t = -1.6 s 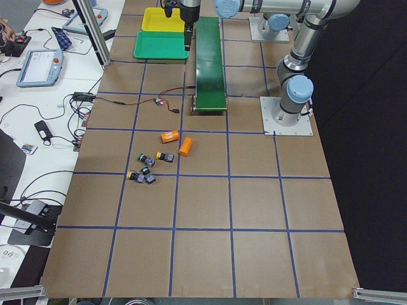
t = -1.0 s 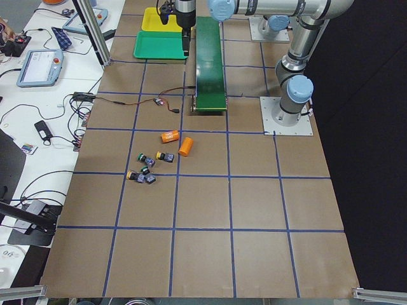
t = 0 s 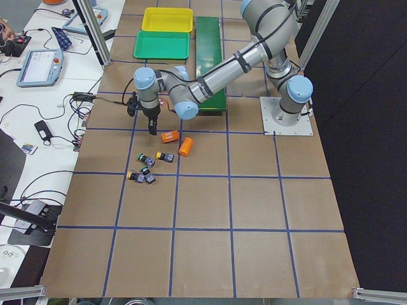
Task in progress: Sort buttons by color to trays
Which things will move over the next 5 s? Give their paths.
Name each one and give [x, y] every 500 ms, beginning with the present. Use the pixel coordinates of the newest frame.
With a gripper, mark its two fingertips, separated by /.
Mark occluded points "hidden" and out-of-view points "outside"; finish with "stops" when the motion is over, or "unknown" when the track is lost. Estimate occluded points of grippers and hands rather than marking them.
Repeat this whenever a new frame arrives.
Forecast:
orange cylinder with white print: [170, 136] [170, 136] [171, 134] [180, 111] [190, 87] [202, 85] [209, 85] [210, 83] [208, 80] [207, 77] [207, 75]
robot's left gripper: [157, 137]/[158, 122] [165, 146]/[165, 132] [169, 139]/[168, 132] [173, 115]/[169, 109] [197, 88]/[190, 84] [211, 85]/[204, 83] [210, 90]/[200, 85] [196, 105]/[187, 95] [187, 142]/[179, 129] [187, 155]/[178, 142] [187, 156]/[180, 146]

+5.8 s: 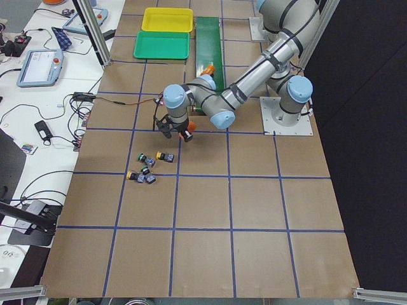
orange cylinder with white print: [207, 71] [208, 69] [208, 67] [208, 66] [209, 64] [209, 62] [209, 60] [209, 57] [209, 55] hidden hidden
plain orange cylinder: [188, 130] [198, 103] [205, 84] [208, 82] [210, 80] [209, 77] [209, 75] [209, 73] [209, 71] hidden hidden
yellow push button: [165, 156] [165, 156] [165, 156] [165, 156] [165, 156] [165, 156] [165, 156] [165, 155] [166, 153] [180, 130] [194, 108]
robot's left gripper: [187, 139]/[181, 131] [198, 103]/[190, 98] [211, 90]/[202, 87] [209, 87]/[198, 83] [194, 110]/[182, 100] [173, 146]/[167, 131] [158, 163]/[163, 147] [163, 164]/[169, 149] [168, 158]/[170, 150] [179, 126]/[180, 119] [202, 94]/[203, 88]

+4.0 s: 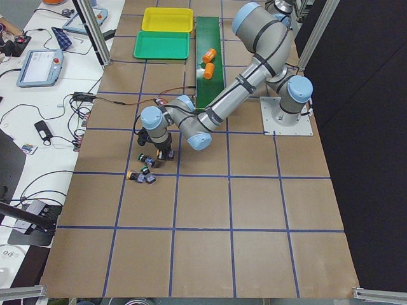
orange cylinder with white print: [209, 55] hidden hidden hidden hidden [209, 45] [209, 44] [209, 42] [209, 41] [209, 39] [209, 37]
plain orange cylinder: [209, 71] hidden hidden hidden hidden [208, 59] [208, 58] [208, 57] [208, 55] [208, 53] [208, 51]
yellow push button: [165, 154] [179, 132] [194, 109] [208, 86] hidden hidden hidden hidden [205, 78] [205, 76] hidden
green push button: [146, 159] [146, 159] [146, 159] [146, 159] [146, 159] [146, 159] [146, 159] [146, 159] [147, 159] [149, 157] [160, 135]
robot's left gripper: [167, 158]/[170, 151] [178, 129]/[179, 122] [201, 95]/[202, 89] [211, 90]/[211, 84] [204, 90]/[205, 80] [180, 107]/[182, 92] [141, 142]/[150, 128] [136, 164]/[146, 149] [141, 165]/[150, 151] [146, 163]/[153, 153] [159, 141]/[161, 136]

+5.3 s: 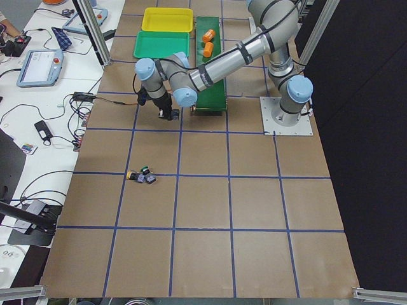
orange cylinder with white print: [209, 36] hidden hidden hidden hidden [208, 26] [208, 25] [208, 23] [208, 22] [208, 20] hidden
plain orange cylinder: [208, 50] hidden hidden hidden hidden [207, 39] [207, 38] [207, 36] [207, 35] [207, 33] hidden
green push button: [170, 114] [187, 100] [203, 87] [206, 82] [206, 80] [206, 78] [205, 76] [205, 74] [205, 71] [205, 69] hidden
yellow push button: [135, 176] [135, 176] [135, 176] [135, 176] [135, 176] [135, 176] [135, 176] [135, 176] [136, 168] [142, 144] [165, 123]
robot's left gripper: [175, 114]/[176, 109] [199, 88]/[199, 84] [207, 87]/[206, 83] [196, 86]/[195, 75] [171, 117]/[173, 102] [141, 160]/[147, 143] [131, 179]/[134, 162] [132, 183]/[135, 167] [135, 175]/[136, 169] [138, 141]/[139, 135] [167, 99]/[168, 93]
robot's right gripper: outside outside outside outside outside outside [210, 1]/outside [210, 2]/outside [210, 8]/[213, 0] [211, 19]/[214, 10] [210, 29]/[213, 21]

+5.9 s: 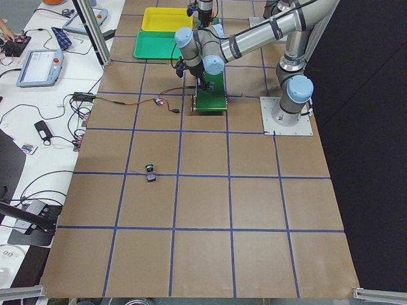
yellow push button: hidden hidden hidden hidden [199, 32] [189, 27] [179, 21] stops
yellow push button: [207, 86] [207, 85] [207, 85] hidden hidden hidden [206, 75] [206, 73] [206, 70] [206, 68] [206, 66]
green push button: [150, 173] [150, 173] [150, 173] [150, 173] [150, 173] [150, 173] [150, 173] [165, 144] [181, 114] [194, 90] [199, 89]
robot's left gripper: [205, 90]/[205, 86] [205, 90]/[205, 83] [184, 96]/[185, 82] [153, 132]/[161, 116] [139, 165]/[153, 152] [140, 176]/[155, 165] [148, 179]/[158, 169] [158, 159]/[164, 151] [181, 115]/[183, 107] [200, 91]/[199, 85] [207, 91]/[205, 85]
robot's right gripper: [203, 43]/[207, 35] [206, 50]/[211, 41] [207, 51]/[211, 45] [204, 40]/[207, 36] [190, 17]/[193, 13] [184, 11]/[186, 7] [179, 16]/[182, 10] [187, 8]/[191, 0] [198, 10]/[201, 1] [203, 27]/[204, 19] [204, 35]/[205, 28]

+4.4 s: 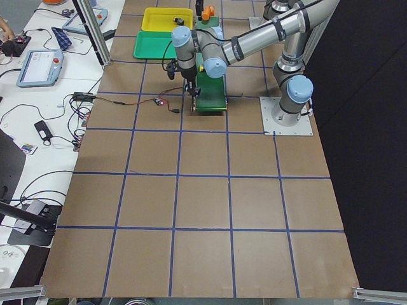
green push button: hidden hidden hidden hidden [196, 34] [177, 26] [172, 32] [166, 38] [161, 43] stops
yellow push button: [206, 69] [206, 67] [206, 64] [206, 62] [206, 60] [206, 58] [206, 56] [206, 55] [205, 53] [205, 51] [205, 49]
green push button: [193, 91] [198, 89] [203, 87] [205, 85] [205, 82] [204, 81] [204, 78] [205, 75] [205, 73] [205, 71] [204, 69]
robot's left gripper: [197, 94]/[196, 87] [206, 91]/[205, 85] [207, 90]/[204, 82] [199, 75]/[195, 64] [190, 51]/[187, 38] [189, 49]/[186, 37] [184, 48]/[182, 36] stops
robot's right gripper: [202, 23]/[204, 15] [203, 33]/[205, 26] [206, 41]/[208, 34] [209, 43]/[210, 39] [205, 37]/[205, 34] [181, 33]/[182, 30] [175, 38]/[177, 31] [191, 27]/[193, 18] [198, 24]/[200, 14] stops

